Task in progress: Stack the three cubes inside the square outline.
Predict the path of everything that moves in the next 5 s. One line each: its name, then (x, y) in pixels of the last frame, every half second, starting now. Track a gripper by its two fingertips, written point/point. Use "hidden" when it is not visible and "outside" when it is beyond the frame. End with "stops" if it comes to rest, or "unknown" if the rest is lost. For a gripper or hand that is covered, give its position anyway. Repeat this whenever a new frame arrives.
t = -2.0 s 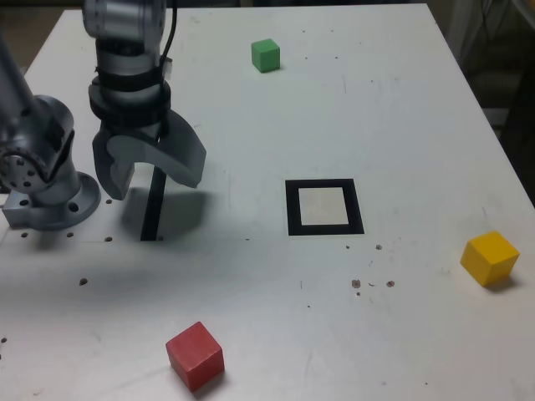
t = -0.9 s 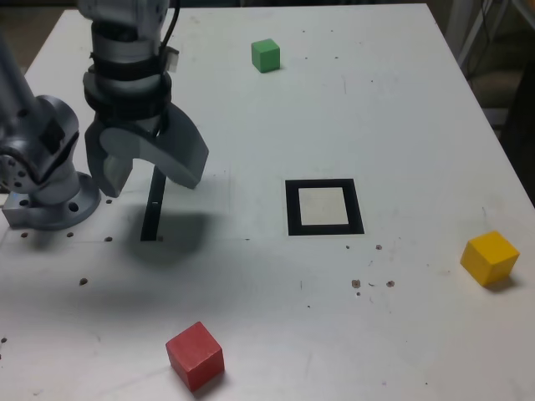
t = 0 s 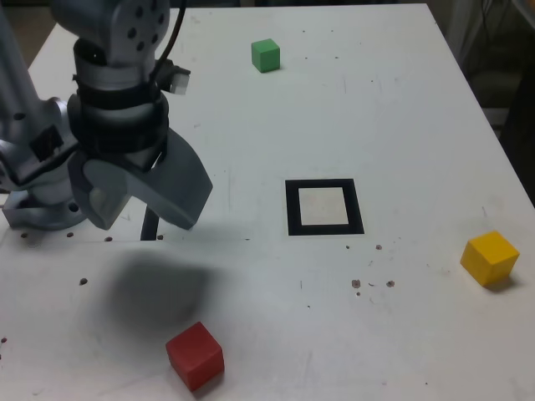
gripper: (199, 238)/(118, 213) (202, 269)/(117, 239) (208, 323)/(120, 285) (222, 369)/(134, 323) (227, 376)/(141, 325) (219, 390)/(156, 314) (227, 391)/(165, 316) outside/(172, 336) (218, 390)/(178, 341) (207, 362)/(185, 337) (204, 365)/(182, 339)

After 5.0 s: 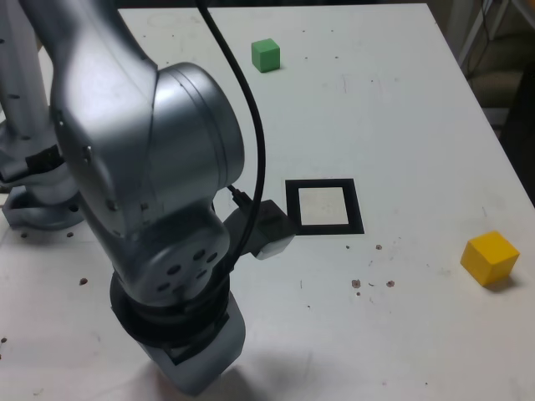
red cube: hidden hidden hidden hidden (308, 188) (319, 185) (320, 190) (322, 195) stops
gripper: (204, 365)/(182, 339) (210, 340)/(187, 316) (256, 283)/(228, 266) (289, 230)/(259, 219) (320, 193)/(291, 188) (335, 190)/(309, 186) (366, 197)/(304, 187) (370, 201)/(300, 189) (366, 170)/(292, 160) (395, 176)/(316, 165) (435, 200)/(352, 185)

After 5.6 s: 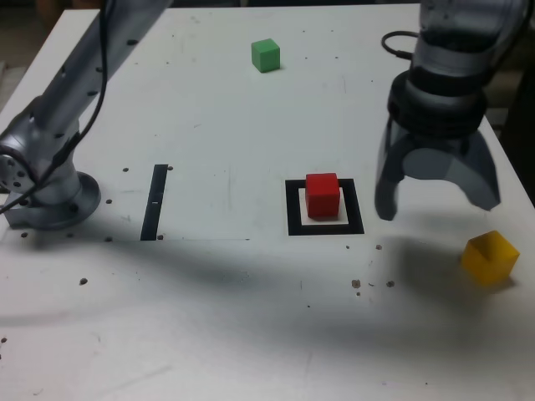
yellow cube: (490, 258) (490, 258) (490, 258) (490, 258) (490, 258) (490, 258) (490, 258) (478, 244) (467, 229) (448, 212) (405, 185)
gripper: (483, 221)/(395, 205) (521, 247)/(430, 224) outside/(445, 231) outside/(456, 235) (533, 285)/(462, 228) (523, 295)/(461, 240) (506, 292)/(464, 254) (495, 280)/(466, 254) (491, 275)/(462, 250) (467, 236)/(435, 215) (414, 180)/(380, 167)

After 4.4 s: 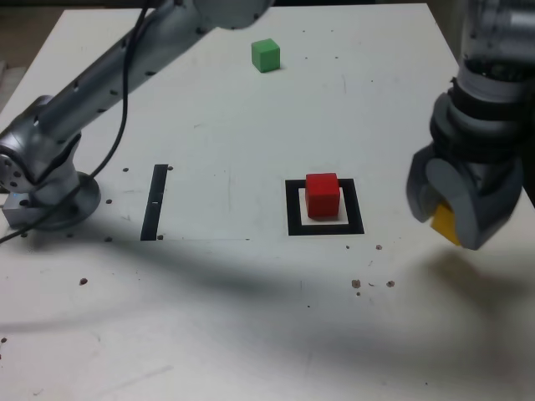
yellow cube: (457, 218) (413, 190) (369, 162) (347, 155) (339, 162) (330, 169) stops
gripper: (479, 244)/(447, 221) (422, 192)/(389, 176) (385, 169)/(350, 163) (357, 167)/(324, 164) (348, 177)/(315, 174) (387, 180)/(311, 174) (381, 174)/(304, 169) (352, 143)/(278, 142) (320, 118)/(250, 114) (321, 91)/(257, 87) (315, 65)/(257, 66)

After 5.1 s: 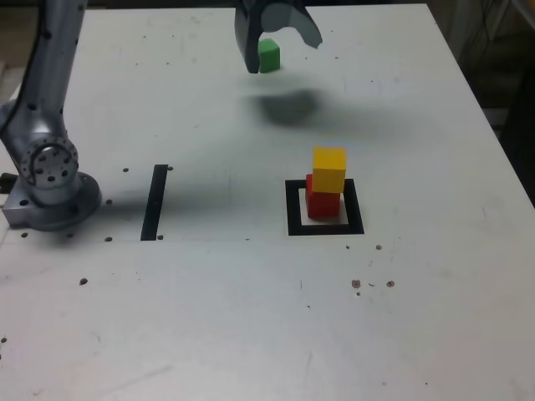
green cube: (266, 55) (266, 55) (266, 55) (265, 56) (264, 56) (263, 57) (265, 56) (267, 56) (274, 71) (293, 95) (309, 114)
gripper: (312, 61)/(256, 62) (302, 50)/(250, 52) (296, 48)/(247, 50) (291, 62)/(250, 62) (268, 63)/(253, 63) (269, 64)/(253, 64) (272, 56)/(255, 56) (275, 59)/(255, 59) (285, 85)/(262, 84) (301, 110)/(276, 108) (328, 129)/(302, 126)

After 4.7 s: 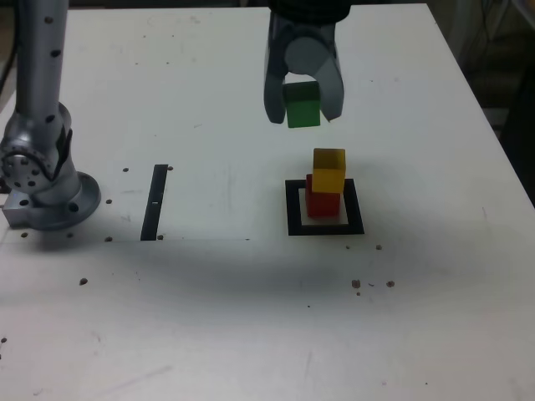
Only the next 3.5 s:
green cube: (302, 104) (313, 120) (324, 134) (329, 143) stops
gripper: (314, 119)/(288, 116) (332, 138)/(306, 135) (335, 149)/(309, 145) (381, 161)/(309, 149) (382, 151)/(303, 139) (353, 117)/(272, 110) (285, 130)/(206, 121) (238, 153)/(162, 145)

